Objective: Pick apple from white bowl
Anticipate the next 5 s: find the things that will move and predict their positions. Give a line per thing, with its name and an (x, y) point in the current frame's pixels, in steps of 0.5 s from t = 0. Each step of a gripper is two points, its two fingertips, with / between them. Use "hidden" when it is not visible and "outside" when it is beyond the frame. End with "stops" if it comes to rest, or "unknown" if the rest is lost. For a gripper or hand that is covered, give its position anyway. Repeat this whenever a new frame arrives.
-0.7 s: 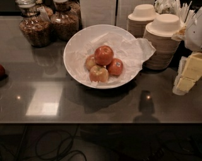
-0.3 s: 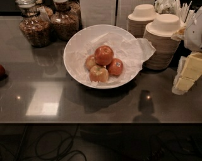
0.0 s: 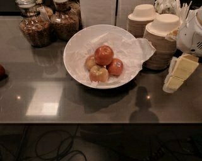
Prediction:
red apple with sticker: (115, 67) (115, 67) (115, 67) (115, 67) (115, 67) (115, 67) (115, 67) (115, 67) (115, 67) (115, 70) (115, 72)
robot gripper: (167, 90)/(166, 38) (152, 86)/(152, 34) (144, 83)/(145, 33) (134, 78)/(137, 31) (113, 68)/(118, 25) (105, 68)/(110, 28) (102, 71)/(106, 34) (100, 74)/(104, 40) (98, 69)/(102, 45) (97, 64)/(100, 47) (97, 64)/(99, 47)

